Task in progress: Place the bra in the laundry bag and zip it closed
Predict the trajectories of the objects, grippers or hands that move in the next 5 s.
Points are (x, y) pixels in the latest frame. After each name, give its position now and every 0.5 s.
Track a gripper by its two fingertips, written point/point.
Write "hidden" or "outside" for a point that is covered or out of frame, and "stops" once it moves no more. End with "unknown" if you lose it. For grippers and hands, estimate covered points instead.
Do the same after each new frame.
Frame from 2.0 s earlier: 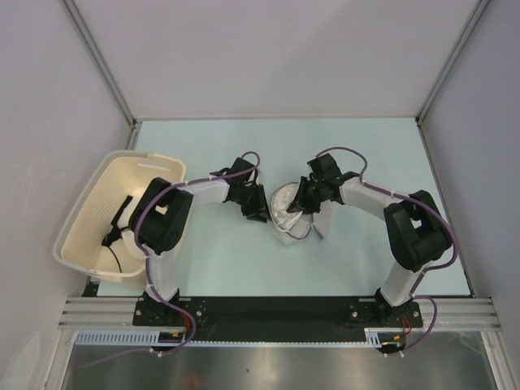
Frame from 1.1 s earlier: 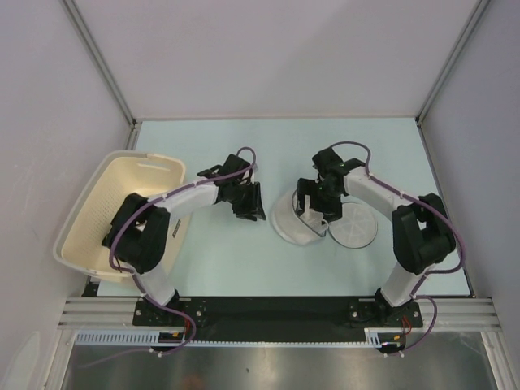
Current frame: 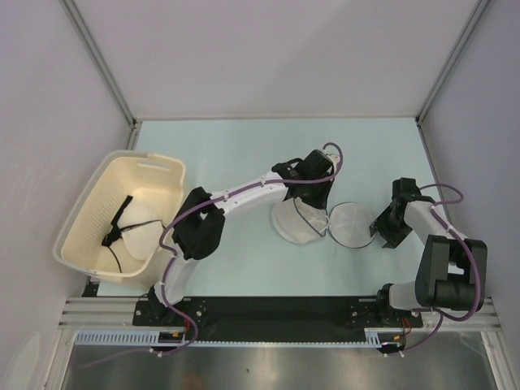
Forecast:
white mesh laundry bag: (322, 219) (322, 219) (315, 214) (307, 214) (303, 214) (302, 214) (317, 221) (311, 220) (309, 219) stops
robot's left gripper: (325, 207)/(326, 207) (314, 215)/(315, 215) (308, 216)/(309, 216) (288, 199)/(306, 207) (307, 218)/(324, 239) (328, 218)/(337, 228) (324, 217)/(324, 217) (309, 214)/(309, 214) (310, 211)/(310, 211) (304, 209)/(304, 209) (294, 213)/(297, 212)
robot's right gripper: (374, 236)/(384, 245) (374, 235)/(374, 235) (364, 201)/(364, 201) (352, 205)/(352, 205) (343, 208)/(343, 208) (338, 205)/(338, 205) (331, 202)/(339, 205) (334, 206)/(356, 218) (334, 213)/(354, 228) (315, 233)/(329, 248) (313, 232)/(317, 237)

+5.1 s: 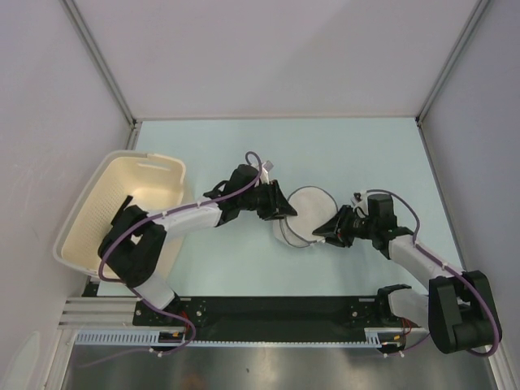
white mesh laundry bag: (305, 216) (308, 217) (313, 219) (315, 219) (316, 219) (311, 216) (313, 218) (317, 217) (318, 216) (313, 210) (315, 205)
robot's left gripper: (290, 215)/(296, 213) (280, 212)/(291, 216) (297, 243)/(307, 249) (303, 236)/(313, 241) (306, 236)/(306, 236) (290, 232)/(290, 232) (306, 234)/(306, 234) (323, 237)/(323, 237) (304, 233)/(304, 233) (293, 228)/(293, 228) (311, 230)/(311, 230)
robot's right gripper: (313, 232)/(316, 236) (310, 229)/(311, 230) (312, 225)/(312, 227) (312, 225)/(313, 227) (313, 225)/(314, 227) (317, 222)/(318, 224) (319, 204)/(333, 221) (319, 215)/(327, 229) (329, 221)/(329, 221) (312, 199)/(313, 200) (325, 204)/(339, 216)

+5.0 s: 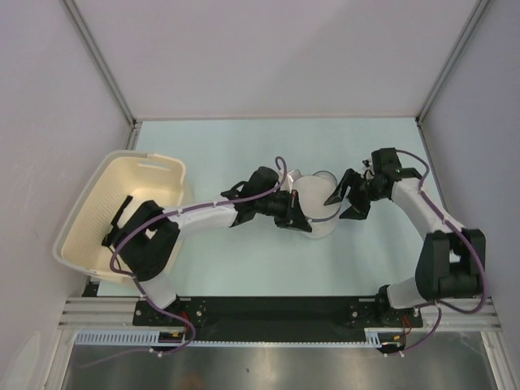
white mesh laundry bag: (315, 205) (314, 207) (312, 212) (308, 210) (304, 209) (302, 210) (304, 211) (305, 209) (303, 208) (305, 211) (307, 215)
robot's left gripper: (311, 230)/(311, 230) (319, 232)/(319, 232) (289, 221)/(289, 221) (304, 234)/(304, 234) (312, 231)/(312, 231) (310, 232)/(310, 232) (281, 224)/(281, 224) (312, 235)/(312, 235) (313, 234)/(313, 234) (281, 231)/(281, 231) (257, 219)/(275, 222)
robot's right gripper: (325, 204)/(339, 216) (318, 218)/(325, 227) (328, 219)/(328, 219) (314, 191)/(322, 197) (323, 211)/(338, 227) (315, 216)/(315, 216) (321, 211)/(321, 211) (315, 192)/(328, 205) (312, 212)/(314, 215) (319, 212)/(319, 212) (325, 202)/(348, 214)

